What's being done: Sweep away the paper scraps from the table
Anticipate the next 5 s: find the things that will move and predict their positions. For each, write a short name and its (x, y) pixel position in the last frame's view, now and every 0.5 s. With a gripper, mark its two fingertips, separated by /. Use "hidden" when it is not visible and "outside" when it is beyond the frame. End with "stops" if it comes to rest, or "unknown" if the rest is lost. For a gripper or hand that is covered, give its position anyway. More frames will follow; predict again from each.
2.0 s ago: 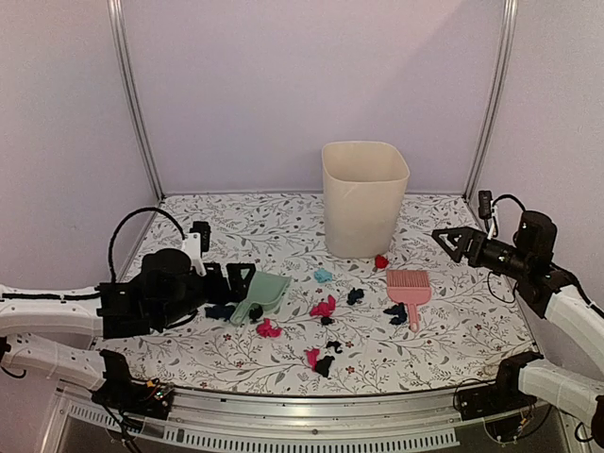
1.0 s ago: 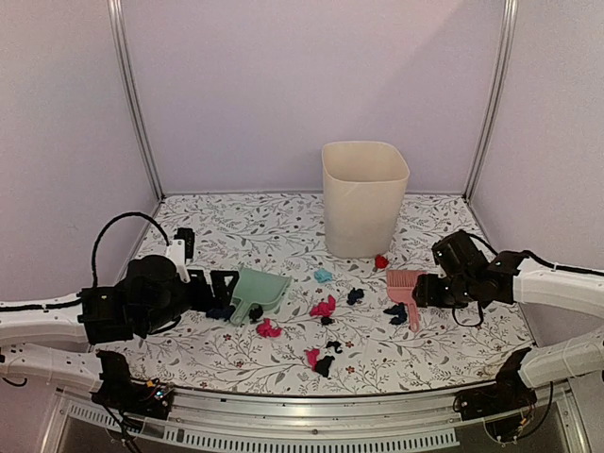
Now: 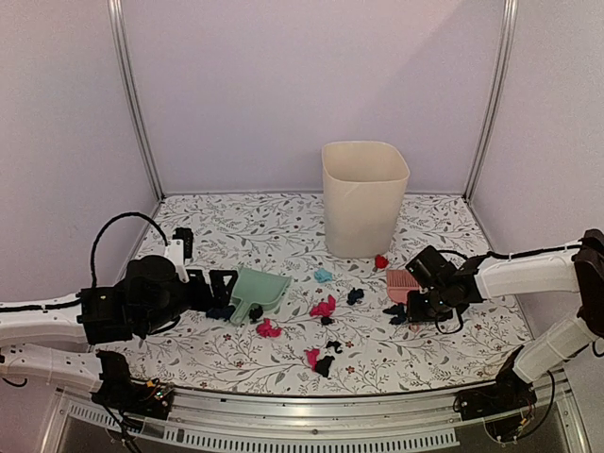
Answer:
pink hand brush: (409, 292) (409, 292) (409, 290) (409, 267) (372, 266) (325, 272) (288, 278) (279, 278) (277, 278) (283, 253) (290, 224)
robot's left gripper: (203, 275)/(237, 275) (202, 275)/(236, 276) (206, 277)/(240, 280) (234, 279)/(261, 289) (263, 295)/(277, 309) (264, 297)/(274, 310) (263, 293)/(273, 300) (270, 295)/(277, 298) (268, 297)/(269, 298) (271, 261)/(272, 261) (287, 227)/(287, 228)
robot's right gripper: (407, 313)/(424, 313) (409, 313)/(420, 313) (411, 311)/(420, 311) (416, 293)/(424, 293) (386, 292)/(394, 290) (329, 300)/(338, 294) (315, 314)/(323, 307) (305, 315)/(314, 308) (288, 324)/(325, 295) (317, 291)/(339, 272) (329, 255)/(333, 240)

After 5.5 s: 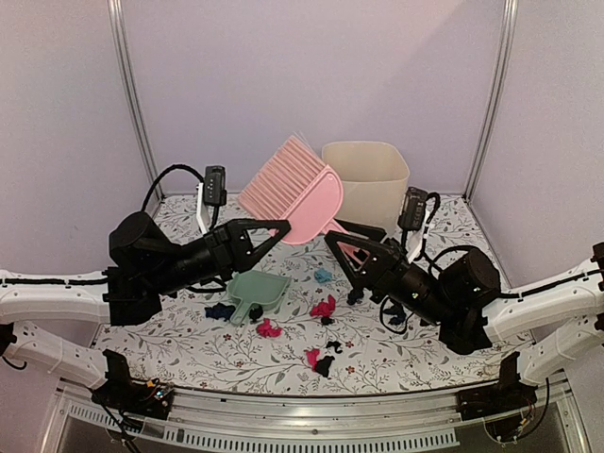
pink hand brush: (297, 195) (297, 194) (297, 194) (295, 196) (293, 203) (316, 216) (369, 237) (377, 243) (380, 243) (382, 243) (383, 246)
green dustpan: (259, 292) (259, 292) (259, 292) (259, 292) (259, 292) (259, 292) (259, 292) (259, 292) (259, 292) (259, 288) (259, 267)
robot's left gripper: (289, 226)/(289, 226) (288, 223)/(288, 224) (291, 223)/(291, 224) (289, 227)/(289, 227) (279, 232)/(281, 237) (232, 238)/(251, 245) (210, 302)/(243, 313) (216, 317)/(247, 330) (225, 308)/(249, 317) (231, 313)/(246, 318) (238, 293)/(238, 293)
robot's right gripper: (329, 235)/(331, 224) (328, 229)/(330, 222) (327, 229)/(328, 225) (327, 228)/(327, 227) (322, 234)/(323, 233) (338, 241)/(340, 240) (385, 255)/(388, 255) (390, 259)/(393, 258) (396, 260)/(400, 260) stops

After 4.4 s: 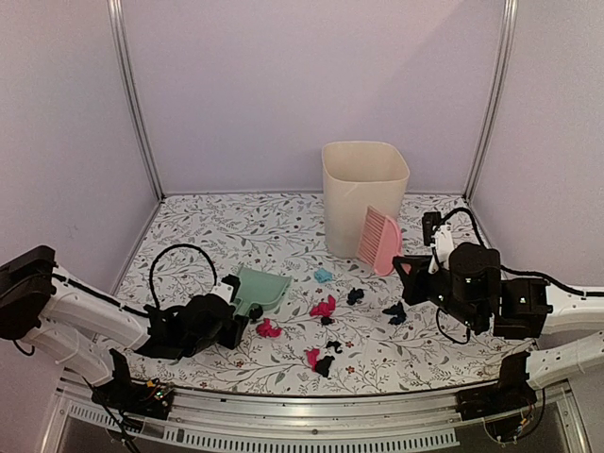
pink hand brush: (382, 243) (383, 246) (383, 249) (378, 261) hidden hidden hidden hidden (404, 289) (383, 300) (358, 313)
green dustpan: (259, 292) (259, 272) (260, 259) (280, 282) (285, 295) (289, 308) (295, 326) (287, 342) (276, 356) (284, 358) (297, 352)
twisted navy paper scrap: (396, 313) (396, 313) (396, 313) (396, 313) (396, 313) (396, 313) (396, 313) (394, 314) (392, 314) (372, 320) (349, 334)
twisted pink paper scrap: (312, 358) (312, 358) (312, 358) (312, 358) (312, 358) (312, 358) (312, 358) (312, 358) (312, 358) (318, 333) (315, 331)
black paper scrap: (324, 365) (324, 365) (324, 365) (324, 365) (324, 365) (324, 365) (324, 365) (324, 365) (324, 365) (331, 330) (324, 333)
robot's left gripper: (229, 313)/(247, 320) (236, 306)/(237, 306) (236, 284)/(237, 284) (246, 303)/(248, 304) (256, 303)/(257, 304) (247, 317)/(248, 318) (251, 334)/(252, 335) (236, 356)/(237, 356) (238, 368)/(239, 369) (246, 369)/(247, 369) (261, 363)/(262, 364)
robot's right gripper: (395, 259)/(399, 259) (394, 264)/(397, 263) (397, 264)/(401, 263) (393, 274)/(396, 273) (402, 286)/(405, 286) (421, 285)/(424, 285) (429, 287)/(433, 286) (429, 292)/(432, 292) (412, 299)/(415, 298) (392, 305)/(395, 304) (370, 318)/(373, 316)

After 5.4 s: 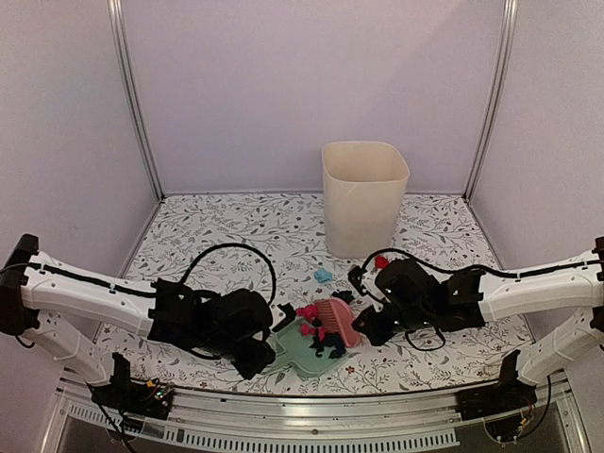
pink hand brush: (340, 322) (348, 314) (361, 303) (350, 317) (347, 307) (380, 271) (417, 253) (434, 257) stops
green dustpan: (307, 347) (306, 348) (306, 348) (307, 347) (310, 343) (312, 323) (315, 278) (325, 203) (337, 149) (349, 123) (347, 104)
crumpled pink paper scrap: (308, 311) (295, 314) (285, 312) stops
tiny black paper scrap: (316, 323) (308, 327) (303, 329) (306, 327) (309, 324) (313, 305) (316, 260) (319, 192) (326, 139) hidden hidden
twisted navy paper scrap: (333, 344) (326, 351) (320, 356) (322, 354) (320, 353) (322, 335) (327, 290) (339, 212) (348, 158) (355, 139) hidden
thin black paper scrap: (317, 347) (309, 355) (303, 361) (305, 358) (303, 354) (304, 336) (307, 293) (320, 216) (333, 161) hidden hidden
twisted pink paper scrap: (311, 330) (303, 339) (297, 344) (300, 341) (300, 339) (302, 321) (303, 277) (309, 206) (324, 150) hidden hidden
black paper scrap: (318, 337) (310, 345) (305, 352) (307, 349) (306, 347) (307, 328) (309, 284) (318, 211) (331, 154) hidden hidden
robot's left gripper: (271, 360)/(271, 360) (271, 362)/(271, 363) (267, 364)/(267, 364) (271, 361)/(271, 361) (273, 358)/(273, 358) (271, 346)/(271, 346) (271, 309)/(271, 309) (282, 231)/(282, 231) (299, 165)/(299, 165) (319, 143)/(319, 143) (319, 119)/(319, 119)
robot's right gripper: (354, 327)/(356, 326) (348, 332)/(350, 330) (375, 309)/(378, 308) (362, 323)/(365, 322) (362, 313)/(365, 311) (394, 277)/(397, 276) (432, 264)/(435, 264) (442, 269)/(445, 269) stops

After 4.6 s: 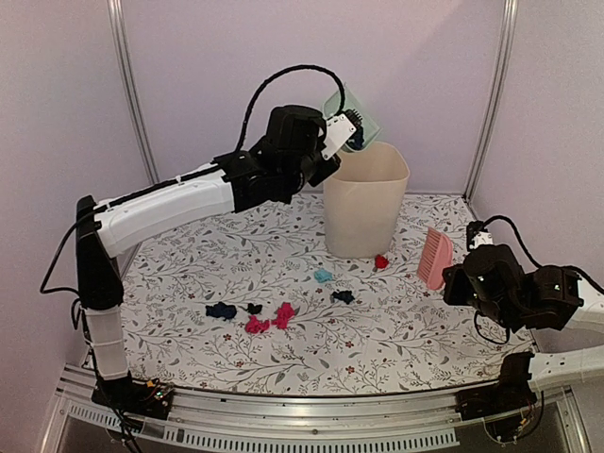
pink hand brush: (437, 260) (436, 260) (436, 260) (424, 259) (392, 260) (315, 261) (240, 280) (242, 296) (290, 304) (307, 305) (325, 309)
green dustpan: (350, 121) (347, 102) (348, 101) (335, 98) (309, 115) (246, 163) (201, 195) (197, 209) (216, 223) (237, 235) (251, 249)
large navy paper scrap: (221, 310) (221, 310) (221, 310) (221, 310) (221, 310) (221, 310) (221, 310) hidden hidden hidden (346, 318)
crumpled pink paper scrap: (257, 325) (257, 325) (257, 325) (257, 325) (257, 325) (257, 325) (257, 325) (267, 329) (294, 338) (300, 341) (309, 337)
crumpled pink paper scrap: (283, 315) (283, 315) (283, 315) (283, 315) (283, 315) (283, 315) (283, 315) (292, 319) (320, 327) (344, 333) (358, 336)
twisted pink paper scrap: hidden (362, 153) (348, 206) (348, 252) (350, 275) hidden hidden hidden hidden hidden (350, 275)
black paper scrap: hidden (360, 156) (355, 208) (358, 250) hidden hidden hidden hidden hidden hidden (360, 270)
robot's left gripper: (320, 143)/(320, 143) (319, 116)/(319, 116) (327, 127)/(327, 127) (323, 125)/(323, 125) (285, 135)/(285, 135) (219, 192)/(219, 192) (173, 227)/(173, 227) (165, 237)/(165, 237) (189, 247)/(189, 247) (217, 263)/(217, 263) (217, 272)/(217, 272)
robot's right gripper: (445, 272)/(448, 272) (444, 272)/(447, 273) (444, 272)/(448, 273) (440, 272)/(443, 272) (413, 271)/(416, 270) (340, 267)/(342, 267) (244, 279)/(246, 278) (242, 296)/(245, 296) (303, 306)/(306, 306) (348, 291)/(350, 290) (335, 319)/(337, 318)

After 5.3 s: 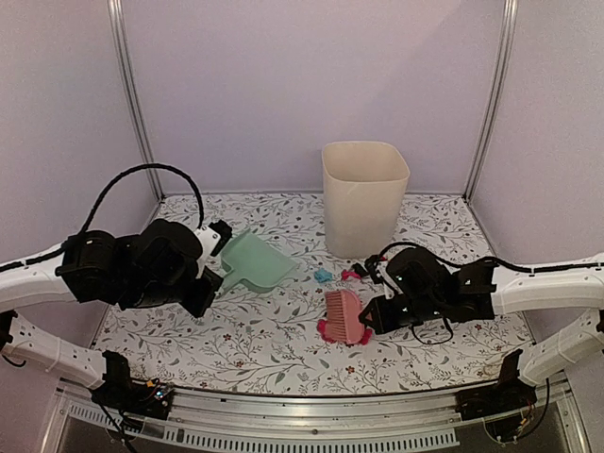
pink hand brush: (346, 316) (392, 291) (415, 282) (399, 304) (371, 311) (363, 310) (388, 306) (374, 330) (368, 307) (368, 307) (349, 316)
green dustpan: (255, 263) (282, 298) (308, 335) (322, 350) (328, 350) stops
large navy paper scrap: hidden hidden (371, 309) (363, 310) (342, 316) (331, 323) (343, 325) (343, 325) (342, 326) (340, 326) (330, 331)
small black paper scrap: hidden (379, 329) (379, 327) (374, 328) (358, 336) (343, 346) (343, 346) (343, 346) (333, 344) (332, 346) (330, 353)
crumpled pink paper scrap: (326, 330) (354, 322) (361, 320) (353, 322) (331, 331) (316, 343) stops
crumpled pink paper scrap: (359, 336) (371, 337) (374, 337) (372, 339) (367, 346) (364, 350) (364, 350) (355, 354) (342, 354) stops
robot's left gripper: (221, 283)/(221, 283) (244, 305)/(244, 305) (270, 347)/(270, 347) (284, 358)/(284, 358) (290, 358)/(290, 358) (292, 357)/(292, 357) (290, 357)/(290, 357) stops
robot's right gripper: (362, 317)/(365, 317) (409, 285)/(412, 285) (424, 288)/(428, 288) (405, 309)/(408, 308) (381, 318)/(384, 317) (380, 313)/(383, 312) (402, 309)/(405, 309) (385, 335)/(388, 334) (384, 312)/(387, 311) (377, 317)/(381, 315) (358, 325)/(360, 323)

